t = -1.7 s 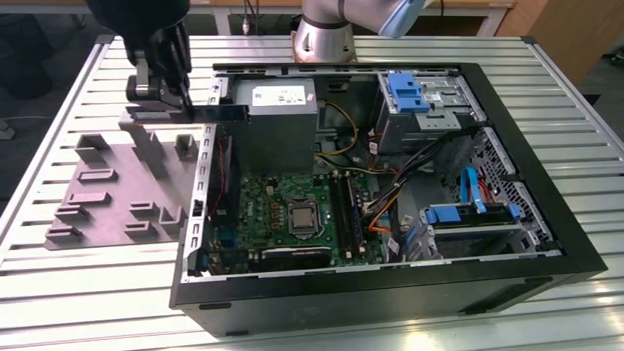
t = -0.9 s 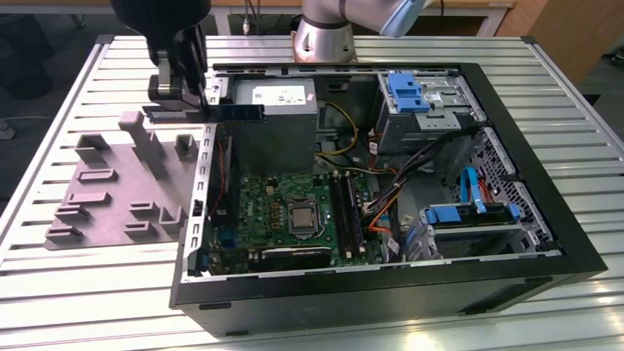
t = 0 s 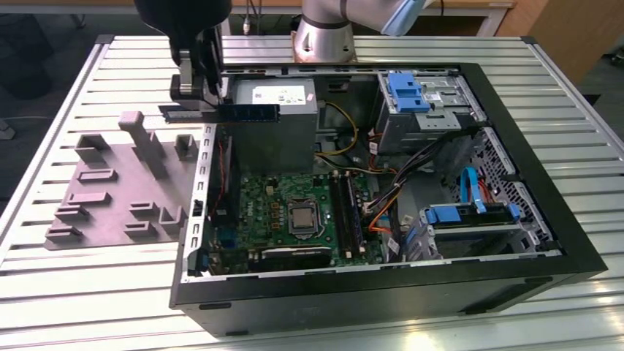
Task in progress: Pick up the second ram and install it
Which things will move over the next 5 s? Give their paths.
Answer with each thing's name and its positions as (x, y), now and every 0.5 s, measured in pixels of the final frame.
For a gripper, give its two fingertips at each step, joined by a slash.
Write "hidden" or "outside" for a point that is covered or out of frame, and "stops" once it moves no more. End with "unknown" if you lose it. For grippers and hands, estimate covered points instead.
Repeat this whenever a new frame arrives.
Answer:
blue RAM stick: (219, 113) (223, 113) (227, 113) (230, 113) (234, 113) (246, 112) (259, 112) (274, 112) (289, 112) (302, 111) (313, 111)
gripper: (218, 126)/(218, 129) (220, 126)/(219, 129) (220, 126)/(219, 129) (222, 126)/(222, 129) (232, 126)/(231, 129) (242, 125)/(242, 128) (255, 125)/(255, 128) (270, 124)/(270, 127) (284, 124)/(284, 127) (297, 123)/(297, 126) (309, 123)/(310, 126)

